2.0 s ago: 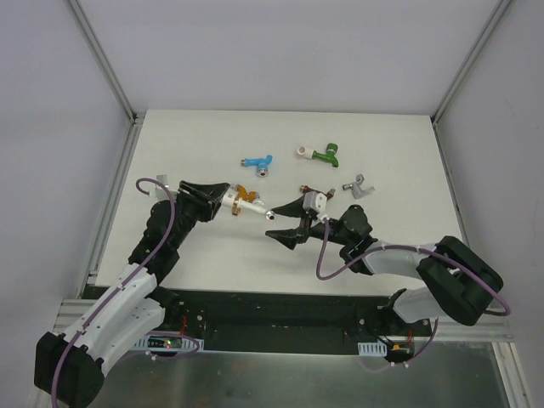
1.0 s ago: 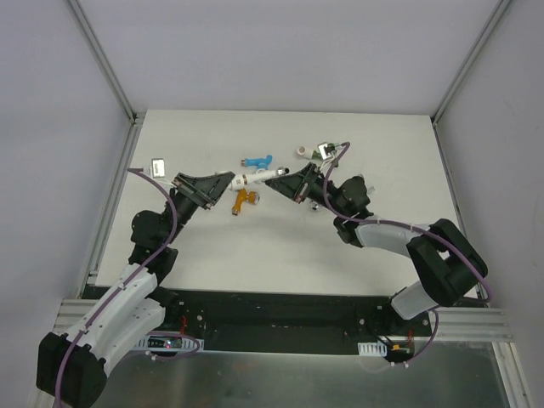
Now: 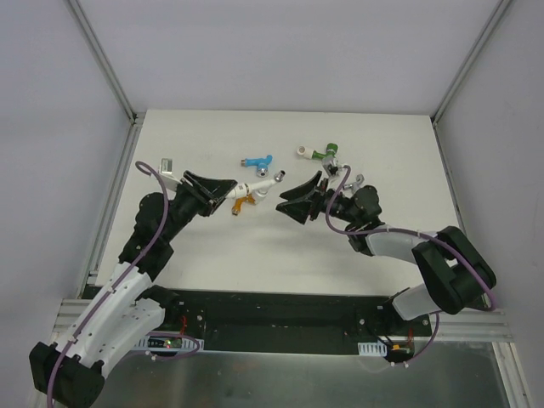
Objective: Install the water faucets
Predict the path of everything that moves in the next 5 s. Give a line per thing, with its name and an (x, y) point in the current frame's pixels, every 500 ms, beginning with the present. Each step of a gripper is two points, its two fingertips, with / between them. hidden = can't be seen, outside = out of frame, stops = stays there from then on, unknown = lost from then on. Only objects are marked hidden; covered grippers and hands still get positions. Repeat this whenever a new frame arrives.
white faucet: (264, 186) (272, 186) (277, 190) (281, 194) (284, 197) (288, 203) (290, 200) (290, 192) (284, 193) stops
white pipe elbow fitting: (238, 191) (246, 192) (250, 195) (253, 197) (257, 199) (260, 196) (256, 186) (259, 178) (256, 184) (253, 185) (252, 183)
robot's left gripper: (232, 186)/(234, 181) (242, 187)/(245, 181) (244, 188)/(246, 183) (248, 190)/(250, 185) (253, 191)/(254, 187) (258, 188)/(261, 192) (250, 182)/(259, 210) (245, 187)/(259, 180) (245, 189)/(255, 170) (246, 192)/(254, 173) (251, 183)/(253, 173)
robot's right gripper: (276, 205)/(281, 194) (275, 202)/(278, 188) (281, 197)/(287, 183) (281, 202)/(285, 186) (281, 201)/(282, 188) (284, 200)/(284, 196) (286, 195)/(286, 191) (285, 188)/(288, 183) (278, 193)/(282, 187) (274, 195)/(278, 188) (272, 191)/(277, 185)

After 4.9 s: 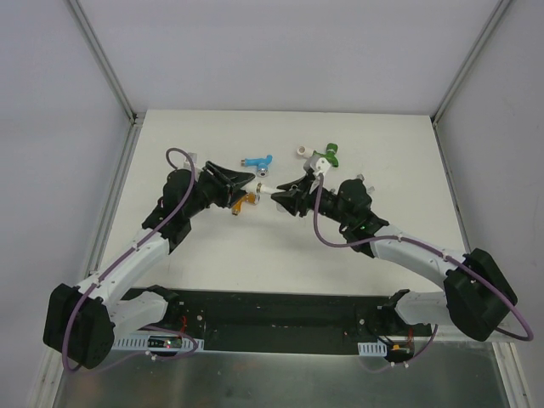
white faucet: (280, 194) (281, 187) (284, 185) (283, 186) (279, 186) (275, 189) (262, 190) (253, 196) (257, 198) (264, 196) (269, 194)
white pipe elbow fitting: (252, 185) (252, 174) (252, 174) (252, 179) (249, 179) (244, 180) (233, 183) (227, 190) (231, 191) (238, 189) (243, 192)
robot's left gripper: (251, 184)/(253, 176) (247, 175)/(250, 171) (228, 183)/(237, 173) (241, 187)/(248, 170) (252, 175)/(253, 169) (246, 173)/(248, 174) (231, 183)/(235, 182) (219, 190)/(223, 183) (226, 191)/(230, 184) (236, 190)/(239, 183) (241, 192)/(247, 190)
robot's right gripper: (272, 193)/(277, 187) (273, 182)/(276, 182) (280, 178)/(284, 175) (277, 183)/(281, 176) (273, 181)/(277, 175) (271, 177)/(272, 179) (283, 167)/(286, 173) (290, 186)/(309, 173) (269, 224)/(286, 195) (263, 216)/(281, 187) (270, 212)/(277, 197)

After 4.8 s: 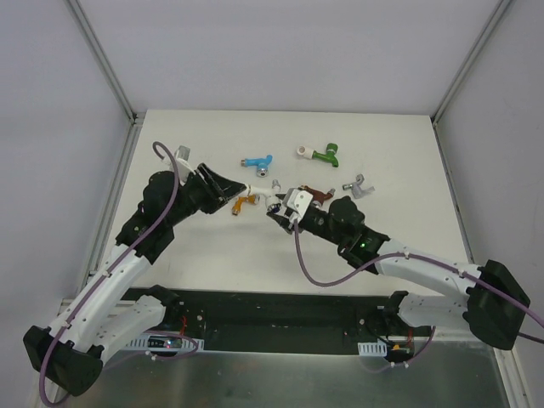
white faucet: (269, 194) (270, 194) (272, 195) (275, 195) (284, 192) (293, 191) (289, 201) (285, 201) (270, 198) (264, 194) (270, 191)
white pipe elbow fitting: (242, 190) (245, 196) (247, 202) (250, 205) (259, 200) (265, 198) (258, 197) (249, 202) (243, 198) (241, 192) (245, 186)
robot's left gripper: (239, 191)/(245, 186) (243, 200)/(250, 202) (247, 217)/(251, 223) (249, 204)/(254, 206) (258, 202)/(261, 200) (267, 199)/(268, 196) (256, 196)/(259, 202) (246, 196)/(251, 209) (240, 195)/(247, 203) (232, 190)/(239, 191) (242, 190)/(247, 188)
robot's right gripper: (267, 212)/(274, 197) (277, 197)/(281, 188) (277, 171)/(281, 171) (290, 208)/(298, 188) (292, 211)/(302, 183) (291, 207)/(299, 180) (285, 201)/(285, 195) (279, 199)/(281, 201) (296, 183)/(309, 182) (289, 223)/(302, 198) (277, 219)/(289, 187)

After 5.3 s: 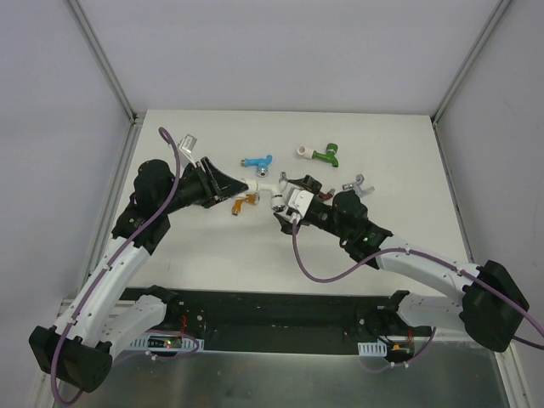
white faucet: (273, 190) (276, 193) (278, 199) (279, 207) (285, 198) (291, 189) (296, 189) (288, 191) (276, 194) (273, 195) (278, 191)
white pipe elbow fitting: (247, 185) (250, 190) (250, 201) (250, 215) (255, 210) (260, 203) (265, 202) (261, 200) (253, 201) (251, 202) (250, 192)
robot's left gripper: (243, 187)/(247, 185) (246, 192)/(251, 191) (247, 202)/(252, 204) (248, 219)/(252, 223) (251, 213)/(255, 217) (257, 203)/(259, 210) (237, 185)/(253, 194) (250, 207)/(257, 184) (258, 212)/(261, 187) (259, 201)/(260, 187) (254, 182)/(253, 175)
robot's right gripper: (273, 213)/(287, 182) (275, 214)/(280, 199) (281, 218)/(285, 207) (281, 185)/(285, 180) (288, 185)/(297, 180) (281, 183)/(284, 186) (286, 183)/(289, 183) (277, 185)/(284, 179) (265, 194)/(271, 184) (263, 199)/(269, 188) (268, 188)/(275, 182)

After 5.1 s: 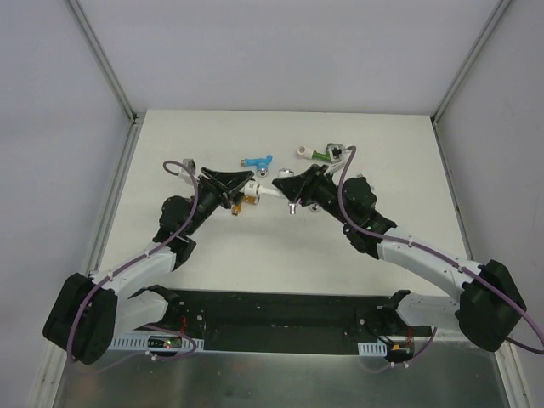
white faucet: (280, 190) (262, 190) (273, 198) (278, 193) (271, 193) (260, 198) (249, 198) (246, 198) (243, 198) (246, 206) (247, 209)
white pipe elbow fitting: (250, 190) (233, 190) (245, 196) (249, 189) (246, 184) (237, 187) (229, 187) (228, 188) (227, 190) (230, 194) (232, 196)
robot's left gripper: (253, 177)/(252, 172) (230, 179)/(229, 174) (246, 189)/(245, 182) (254, 177)/(252, 171) (248, 170)/(252, 174) (234, 174)/(241, 178) (225, 173)/(233, 173) (224, 176)/(233, 175) (220, 177)/(229, 176) (227, 187)/(236, 190) (228, 189)/(238, 189)
robot's right gripper: (275, 180)/(282, 180) (283, 185)/(298, 186) (283, 216)/(293, 189) (272, 196)/(272, 191) (268, 188)/(266, 193) (286, 176)/(284, 189) (268, 212)/(282, 197) (244, 233)/(263, 204) (234, 215)/(255, 191) (270, 184)/(294, 165) (258, 226)/(277, 198)

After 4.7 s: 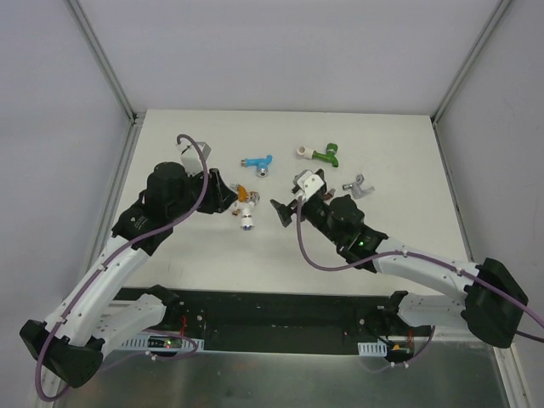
white faucet: (247, 211) (247, 208) (248, 205) (255, 208) (269, 218) (283, 228) (285, 238) (279, 221) (274, 200) (273, 195) (275, 194)
white pipe elbow fitting: (232, 196) (233, 196) (233, 196) (237, 202) (248, 216) (259, 230) (261, 235) (256, 221) (249, 206) stops
robot's left gripper: (227, 192)/(237, 194) (228, 189)/(237, 189) (226, 188)/(236, 188) (227, 192)/(236, 192) (233, 203)/(242, 205) (251, 222)/(257, 229) (258, 228)/(263, 236) (255, 209)/(261, 212) (249, 198)/(253, 196) (244, 193)/(245, 189) (248, 198)/(249, 193)
robot's right gripper: (271, 199)/(295, 177) (248, 235)/(267, 208) (238, 223)/(259, 198) (255, 210)/(260, 204) (261, 220)/(267, 211) (276, 237)/(281, 229) (272, 227)/(279, 220) (284, 196)/(304, 180) (281, 214)/(297, 188) (276, 221)/(288, 191) (271, 217)/(281, 187)

